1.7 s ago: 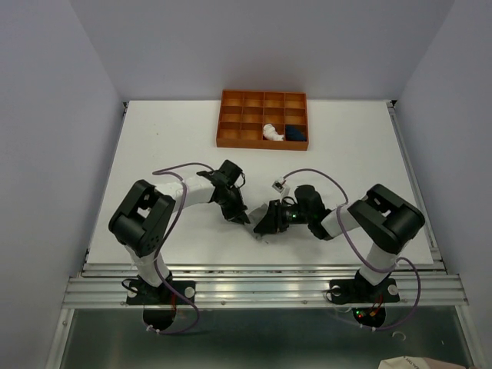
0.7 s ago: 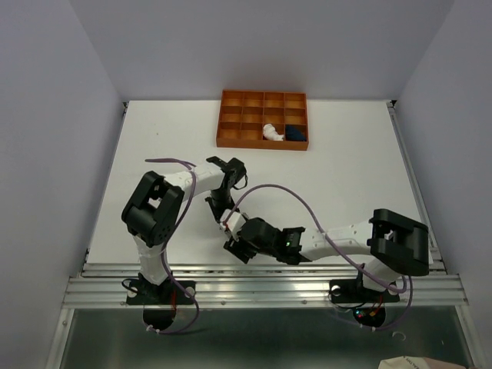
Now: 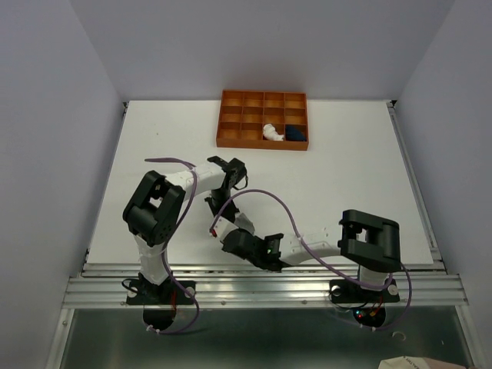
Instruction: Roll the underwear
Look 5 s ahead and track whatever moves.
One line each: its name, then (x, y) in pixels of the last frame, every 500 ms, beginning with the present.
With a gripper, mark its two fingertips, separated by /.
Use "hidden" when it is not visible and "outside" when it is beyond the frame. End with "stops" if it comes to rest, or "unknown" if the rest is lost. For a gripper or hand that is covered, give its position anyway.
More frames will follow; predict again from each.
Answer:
grey underwear: (240, 226) (243, 229) (250, 226) (256, 223) (258, 222) (259, 222) (252, 223) (245, 224) (244, 224) (245, 225) (248, 205)
robot's left gripper: (227, 232)/(227, 232) (218, 219)/(233, 211) (219, 207)/(234, 197) (239, 216)/(255, 209) (246, 221)/(255, 217) (253, 217)/(254, 217) (242, 222)/(243, 222) (235, 226)/(236, 226) (234, 226)/(235, 226) (222, 213)/(235, 208) (208, 173)/(219, 165)
robot's right gripper: (236, 237)/(236, 237) (244, 235)/(244, 235) (252, 229)/(252, 229) (258, 226)/(258, 226) (260, 225)/(261, 225) (258, 221)/(265, 219) (241, 228)/(252, 216) (231, 243)/(241, 228) (237, 233)/(242, 226) (247, 226)/(247, 226) (253, 204)/(253, 204)

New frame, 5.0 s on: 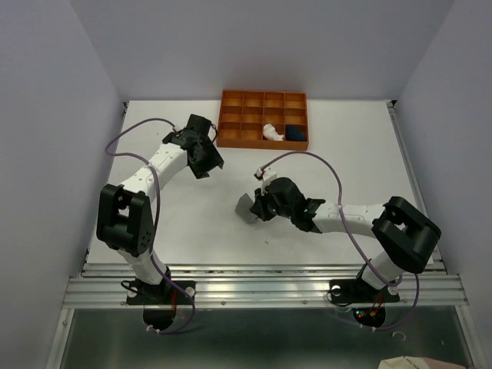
grey underwear: (248, 208) (263, 159) (276, 119) (275, 108) (272, 105) (262, 113) (254, 124) (250, 127) (249, 129) stops
robot's left gripper: (209, 174)/(220, 167) (204, 131)/(217, 126) (209, 127)/(219, 125) (211, 123)/(219, 122) (218, 132)/(221, 131) stops
robot's right gripper: (253, 206)/(253, 206) (270, 151)/(270, 151) (282, 120)/(282, 120) (280, 109)/(280, 109) (277, 106)/(277, 106) (269, 109)/(269, 109) (252, 123)/(252, 123) (250, 133)/(250, 133) (251, 135)/(251, 135) (249, 137)/(249, 137) (244, 137)/(254, 130)

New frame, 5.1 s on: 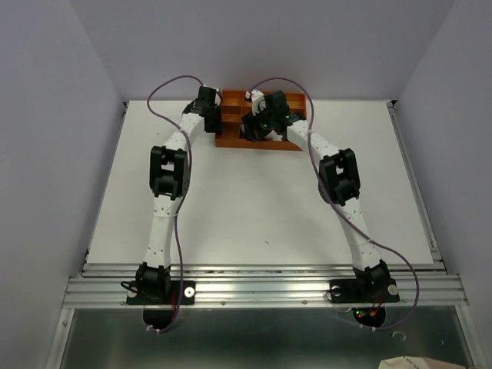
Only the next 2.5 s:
robot's left gripper: (218, 132)/(220, 131) (218, 132)/(220, 131) (218, 132)/(220, 131) (210, 129)/(221, 127) (176, 77)/(200, 68) (174, 187)/(193, 173)
robot's right gripper: (244, 137)/(254, 129) (244, 125)/(250, 121) (242, 132)/(246, 129) (241, 132)/(254, 124) (262, 88)/(287, 81) (313, 158)/(338, 163)

